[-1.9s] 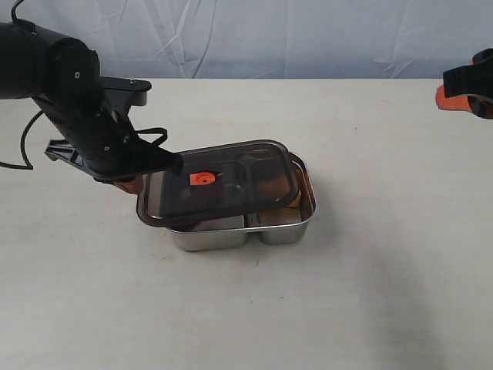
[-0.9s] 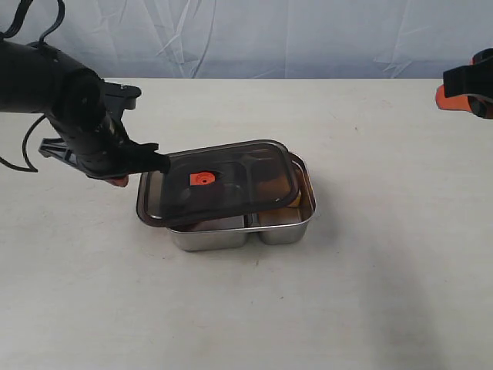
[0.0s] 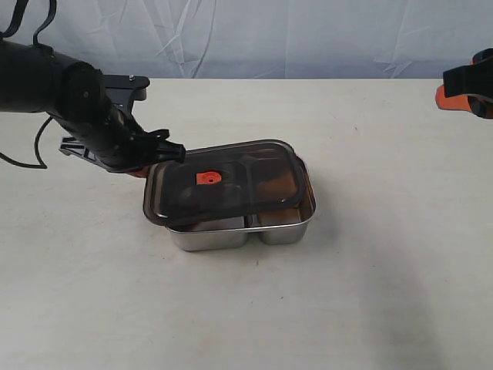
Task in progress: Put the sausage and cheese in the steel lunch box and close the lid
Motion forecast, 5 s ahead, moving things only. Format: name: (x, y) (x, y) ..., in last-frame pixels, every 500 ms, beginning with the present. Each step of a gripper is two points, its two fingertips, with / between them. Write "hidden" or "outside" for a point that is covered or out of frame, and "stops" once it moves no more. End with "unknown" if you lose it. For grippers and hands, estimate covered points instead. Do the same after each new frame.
dark transparent lid with orange valve: (224, 182) (231, 184) (237, 185) stops
robot's left gripper: (150, 173)/(150, 173) (153, 166)/(153, 166) (162, 165)/(163, 165) (159, 163)/(159, 163) (154, 149)/(154, 149) (167, 125)/(167, 125) (176, 121)/(176, 122) (177, 118)/(177, 118) (171, 131)/(171, 131) (175, 117)/(175, 117) (177, 137)/(178, 137)
robot's right gripper: (440, 98)/(475, 96) (440, 98)/(475, 96) (440, 98)/(475, 96) (440, 111)/(443, 111) (406, 121)/(406, 121) (354, 96)/(354, 96) (347, 87)/(347, 87) (312, 102)/(312, 102) (295, 123)/(295, 123) (284, 110)/(284, 110) (271, 125)/(271, 125)

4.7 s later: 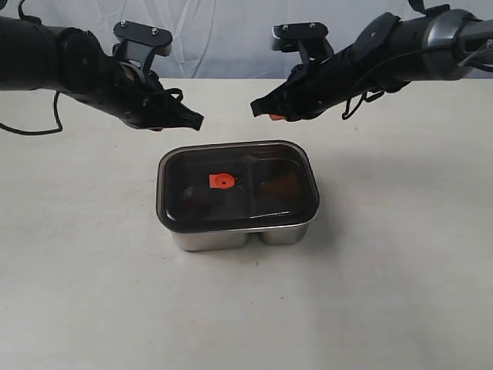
robot's left gripper: (178, 120)/(178, 120) (177, 144)/(178, 144) (189, 149)/(189, 149) (190, 149)/(191, 149) (193, 154)/(193, 154) (201, 193)/(201, 193) (197, 201)/(198, 202) (202, 212)/(202, 212) (207, 211)/(208, 211) (192, 102)/(192, 102) (60, 52)/(60, 52)
robot's right gripper: (274, 114)/(274, 114) (268, 129)/(268, 129) (266, 136)/(266, 136) (268, 136)/(268, 136) (274, 129)/(274, 129) (274, 150)/(274, 150) (272, 160)/(272, 160) (272, 163)/(272, 163) (270, 169)/(270, 169) (288, 89)/(288, 89) (365, 137)/(365, 137)

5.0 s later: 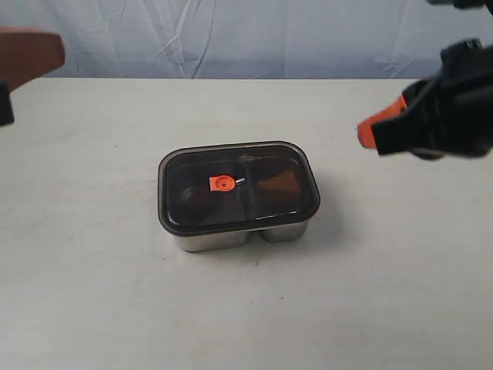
robot's left gripper: (60, 52)/(60, 52) (37, 92)/(38, 92) (37, 92)/(38, 92) (37, 92)/(38, 92) (37, 92)/(38, 92) (37, 92)/(38, 92) outside outside outside outside outside
robot's right gripper: (365, 137)/(365, 137) (390, 201)/(390, 201) outside outside outside stops

